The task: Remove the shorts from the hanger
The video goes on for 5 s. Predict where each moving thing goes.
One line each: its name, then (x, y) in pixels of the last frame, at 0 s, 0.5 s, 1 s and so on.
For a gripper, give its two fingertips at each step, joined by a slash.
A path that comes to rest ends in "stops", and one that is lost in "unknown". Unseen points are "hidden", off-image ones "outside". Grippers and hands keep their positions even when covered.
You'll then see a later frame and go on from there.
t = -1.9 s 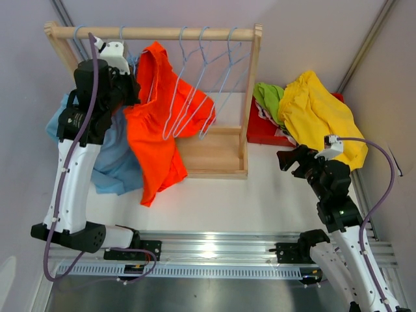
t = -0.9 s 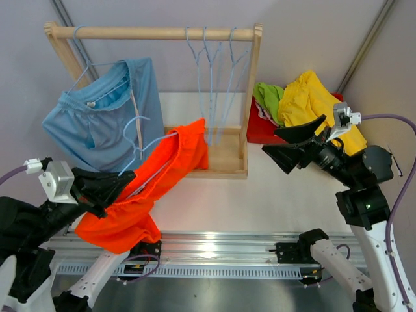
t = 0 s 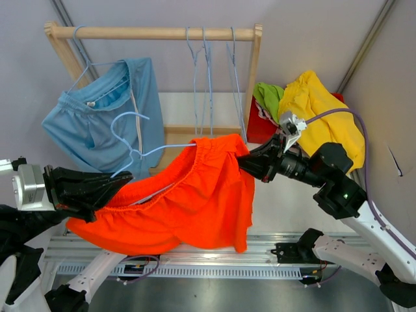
orange shorts: (179, 201) (187, 191) (206, 186) (200, 178) (229, 124) (239, 108) (241, 124) (265, 140) (303, 108) (306, 109) (302, 118)
light blue wire hanger: (143, 170) (147, 165) (142, 149) (100, 103) (99, 90) (118, 62) (117, 60) (107, 64) (110, 73) (118, 98) (135, 88)
robot's left gripper: (132, 172)/(132, 172) (130, 166)/(130, 166) (124, 157)/(124, 157) (91, 138)/(91, 138) (100, 122)/(100, 122) (128, 94)/(128, 94) (127, 87)/(127, 87) (127, 90)/(127, 90) (107, 117)/(107, 117) (116, 143)/(116, 143) (129, 113)/(129, 113)
robot's right gripper: (233, 160)/(233, 158) (267, 143)/(267, 143) (290, 132)/(290, 132) (264, 137)/(264, 137) (316, 42)/(316, 42) (319, 35)/(319, 35) (307, 65)/(307, 65) (280, 90)/(280, 90) (368, 10)/(368, 10) (351, 49)/(364, 60) (329, 90)/(344, 107)

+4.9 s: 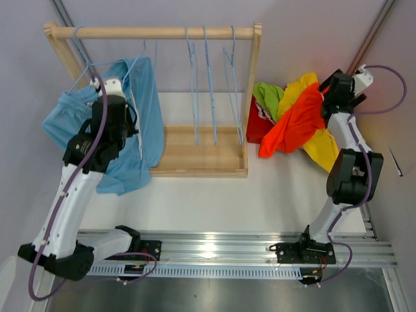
light blue shorts: (110, 125) (110, 125) (110, 125) (110, 125) (110, 125) (110, 125) (110, 125) (111, 124) (117, 122) (121, 123) (134, 121)
light blue wire hanger: (135, 90) (135, 75) (161, 78) (180, 81) (182, 83) (177, 84) (172, 83) (180, 84) (174, 83) (168, 81) (169, 82)
light blue wire hanger: (98, 73) (98, 73) (98, 73) (98, 73) (98, 73) (98, 73) (98, 73) (95, 73) (80, 73) (90, 72) (108, 77)
robot's left gripper: (126, 122)/(126, 122) (138, 87)/(138, 87) (155, 90)/(155, 90) (177, 79)/(177, 79) (160, 96)/(177, 99) (81, 91)/(115, 84) (61, 86)/(88, 77) (69, 83)/(93, 75) (89, 88)/(92, 87) (107, 80)/(107, 80) (115, 92)/(115, 92)
robot's right gripper: (331, 85)/(346, 101) (328, 84)/(343, 103) (325, 102)/(340, 120) (326, 115)/(340, 133) (328, 117)/(343, 135) (330, 122)/(345, 140) (321, 132)/(338, 148) (315, 137)/(331, 151) (317, 136)/(334, 149) (319, 139)/(337, 153) (315, 136)/(333, 147)

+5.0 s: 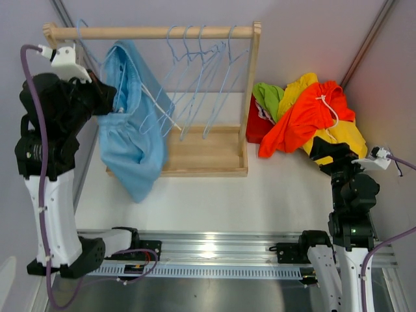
light blue shorts: (134, 120) (133, 152) (161, 164) (180, 161) (200, 157) (209, 169) (220, 156) (262, 178) (273, 179) (267, 182) (284, 187)
light blue wire hanger: (169, 82) (175, 83) (185, 82) (182, 83) (179, 84) (176, 84) (172, 83) stops
light blue wire hanger: (108, 75) (116, 133) (121, 148) (128, 153) (140, 154) (147, 157) (128, 132) (127, 84) (123, 103) (125, 116) (113, 99)
robot's left gripper: (114, 89)/(114, 89) (121, 145)/(121, 145) (121, 163)/(121, 163) (118, 167)/(118, 167) (131, 163)/(131, 163) (141, 171)/(141, 171) (131, 158)/(131, 158) (128, 106)/(128, 106) (91, 149)/(91, 149) (119, 145)/(119, 145) (106, 104)/(106, 104)
robot's right gripper: (317, 137)/(335, 149) (284, 127)/(298, 110) (233, 136)/(235, 104) (210, 119)/(210, 117) (272, 98)/(272, 98) (293, 92)/(293, 92) (301, 99)/(301, 99) (267, 139)/(267, 139) (280, 134)/(280, 134) (290, 139)/(290, 139) (294, 146)/(294, 146)

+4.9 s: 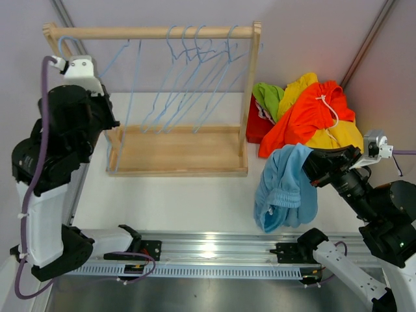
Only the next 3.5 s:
light blue shorts: (285, 187) (277, 188) (278, 183) (285, 174) (327, 116) (313, 128) stops
light blue wire hanger: (172, 82) (172, 82) (172, 83) (173, 83) (175, 83) (174, 83) (177, 85) (179, 86)
light blue wire hanger: (112, 99) (119, 99) (135, 88) (157, 69) (159, 68) (159, 68) (162, 84) (167, 87)
robot's left gripper: (109, 104)/(109, 104) (98, 110)/(98, 110) (144, 81)/(144, 81) (165, 71)/(165, 71) (166, 71)/(166, 71) (167, 71)/(167, 71) (160, 90)/(177, 92) (120, 119)/(149, 122)
robot's right gripper: (294, 146)/(294, 146) (287, 147)/(287, 147) (292, 151)/(292, 151) (311, 121)/(311, 121) (387, 47)/(387, 47) (301, 97)/(316, 110) (312, 93)/(328, 108) (301, 121)/(321, 126)

